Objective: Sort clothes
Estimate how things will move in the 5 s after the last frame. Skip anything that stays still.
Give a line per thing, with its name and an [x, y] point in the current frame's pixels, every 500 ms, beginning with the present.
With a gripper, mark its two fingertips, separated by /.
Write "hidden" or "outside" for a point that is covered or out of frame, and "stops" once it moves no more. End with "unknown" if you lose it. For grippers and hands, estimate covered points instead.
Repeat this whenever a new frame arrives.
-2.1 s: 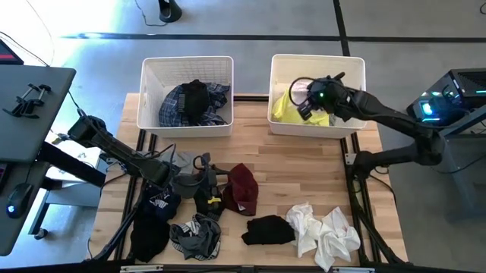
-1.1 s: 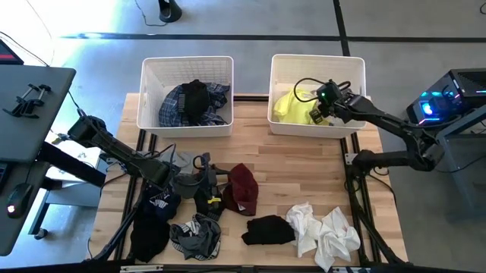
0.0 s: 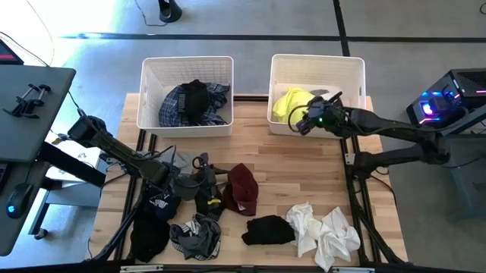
black garment: [208, 200] [208, 200] [208, 200] [208, 200] [208, 200] [208, 200] [208, 200] [208, 200] [213, 205] [209, 193] [212, 142]
robot's left gripper: [231, 173]/[233, 181] [230, 173]/[232, 181] [230, 174]/[232, 182] [227, 186]/[229, 195] [224, 193]/[225, 202] [212, 198]/[211, 207] [207, 198]/[207, 207] [210, 188]/[212, 201] [213, 195]/[214, 204] [212, 185]/[212, 186] [212, 141]/[212, 142]
robot's right gripper: [303, 112]/[311, 107] [291, 128]/[298, 121] [283, 167]/[288, 156] [275, 207]/[277, 195] [270, 213]/[272, 200] [269, 212]/[272, 200] [269, 212]/[272, 200] [269, 212]/[272, 200] [268, 210]/[271, 198] stops

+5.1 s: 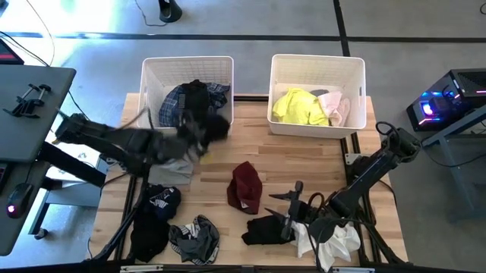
black garment: [213, 129] [203, 90] [203, 97] stops
small white garment: [305, 228] [305, 228] [305, 228] [305, 228] [305, 228] [305, 228] [305, 228] [303, 224] [298, 206] [293, 188] [292, 145]
robot's left gripper: [210, 118]/[211, 119] [202, 79]/[203, 80] [196, 88]/[198, 90] [189, 80]/[197, 86] [199, 84]/[205, 94] [220, 132]/[223, 143] [232, 165]/[233, 176] [237, 170]/[238, 181] stops
robot's right gripper: [265, 206]/[269, 195] [264, 205]/[268, 193] [264, 206]/[267, 195] [264, 207]/[267, 196] [264, 207]/[267, 195] [264, 209]/[267, 198] [298, 231]/[301, 222] [302, 218]/[306, 210] [299, 198]/[299, 197] [296, 182]/[297, 182] [299, 137]/[299, 137]

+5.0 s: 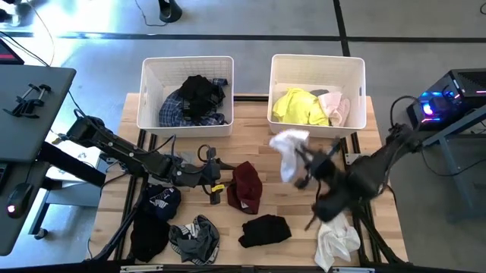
small white garment: [290, 151] [317, 91] [313, 108] [313, 107] stops
robot's left gripper: [238, 169]/[239, 181] [237, 169]/[239, 181] [237, 170]/[239, 181] [237, 170]/[239, 181] [237, 170]/[239, 181] [237, 170]/[238, 182] [237, 170]/[238, 182] [237, 170]/[239, 181] [247, 182]/[247, 193] [249, 178]/[251, 188] [242, 175]/[243, 179]
robot's right gripper: [298, 143]/[298, 143] [327, 84]/[328, 84] [304, 96]/[304, 96] [304, 109]/[309, 106] [308, 104]/[315, 99] [307, 106]/[314, 99] [288, 144]/[294, 135] [276, 189]/[278, 179] [264, 203]/[265, 193] [259, 200]/[261, 190] [258, 198]/[260, 189]

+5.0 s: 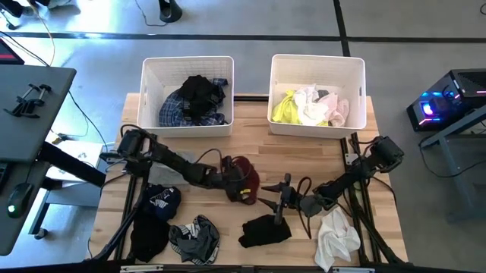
maroon garment: [244, 181] [239, 176] [232, 156] [209, 108] [194, 87] [196, 96] stops
robot's left gripper: [242, 175]/[243, 179] [243, 171]/[243, 172] [233, 152]/[233, 152] [203, 83]/[203, 83] [191, 74]/[191, 74] [198, 88]/[198, 88] [199, 90]/[202, 94] [193, 81]/[201, 88] [196, 99]/[201, 104] [198, 100]/[202, 104] [212, 116]/[215, 123]

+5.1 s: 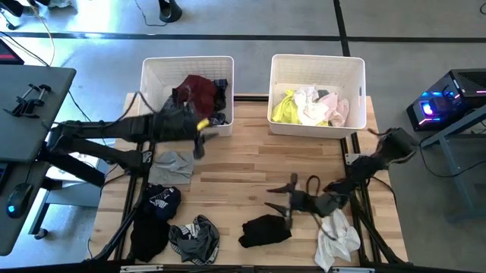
folded black garment: [265, 231] [265, 231] [265, 231] [263, 228] [266, 211] [263, 208] [259, 208] [260, 210] [252, 187] [226, 127] [206, 99]
robot's left gripper: [218, 126]/[220, 133] [236, 177]/[235, 185] [243, 183]/[242, 191] [242, 183]/[241, 191] [244, 190]/[243, 198] [264, 209]/[263, 217] [263, 198]/[261, 210] [260, 204]/[259, 212] [255, 198]/[254, 200] [216, 107]/[217, 108] [194, 88]/[197, 91]
robot's right gripper: [264, 202]/[266, 191] [271, 241]/[268, 230] [257, 244]/[255, 233] [265, 240]/[263, 228] [266, 218]/[266, 217] [260, 198]/[260, 198] [256, 208]/[257, 208] [257, 210]/[257, 209] [267, 211]/[269, 201] [273, 206]/[276, 197] [272, 204]/[275, 195]

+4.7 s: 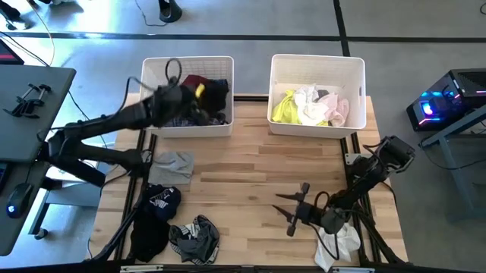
folded black garment: [213, 97] [202, 101] [194, 104] [197, 107] [200, 110] stops
large white garment: [336, 239] [336, 239] [336, 239] [336, 239] [336, 239] [336, 239] [336, 239] [336, 239] [325, 236] [298, 217] [278, 207]
robot's left gripper: [205, 90]/[206, 92] [186, 81]/[194, 87] [189, 84]/[196, 90] [197, 101]/[200, 104] [194, 93]/[196, 95] [213, 135]/[213, 139] [221, 156]/[221, 160] [225, 159]/[225, 162] stops
robot's right gripper: [272, 204]/[275, 196] [272, 204]/[275, 195] [272, 204]/[275, 195] [272, 204]/[275, 195] [272, 204]/[275, 195] [270, 213]/[272, 204] [294, 231]/[294, 220] [323, 241]/[328, 233] [326, 242]/[329, 238] [295, 218]/[295, 218] [279, 210]/[279, 210]

